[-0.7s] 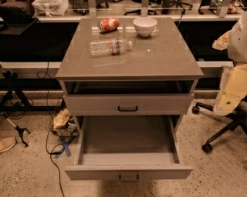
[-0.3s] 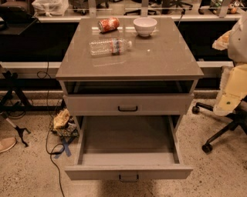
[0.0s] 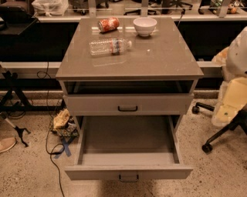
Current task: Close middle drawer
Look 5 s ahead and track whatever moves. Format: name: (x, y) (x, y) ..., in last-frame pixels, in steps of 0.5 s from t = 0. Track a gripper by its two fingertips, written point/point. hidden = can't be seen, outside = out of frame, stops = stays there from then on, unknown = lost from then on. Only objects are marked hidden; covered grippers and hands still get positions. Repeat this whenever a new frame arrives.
gray drawer with black handle: (129, 148) (129, 148) (129, 148) (129, 148) (129, 148) (129, 148) (128, 146) (128, 143) (128, 140) (128, 140) (128, 137)
robot gripper with yellow fingers: (213, 121)/(219, 124) (197, 151)/(202, 155) (184, 174)/(189, 179) (185, 170)/(190, 175) (182, 173)/(187, 178) (177, 180)/(181, 185) (171, 180)/(175, 185) (164, 175)/(167, 180) (157, 171)/(160, 176) (156, 167)/(158, 172) (153, 158)/(154, 163)

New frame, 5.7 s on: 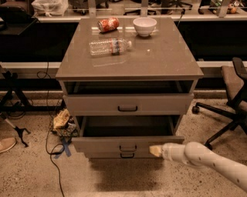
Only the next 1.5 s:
gray drawer with black handle: (128, 131) (128, 126) (127, 124) (127, 124)
robot gripper with yellow fingers: (150, 147)/(151, 152) (146, 138)/(147, 142) (142, 129)/(143, 133) (146, 133)/(147, 137)

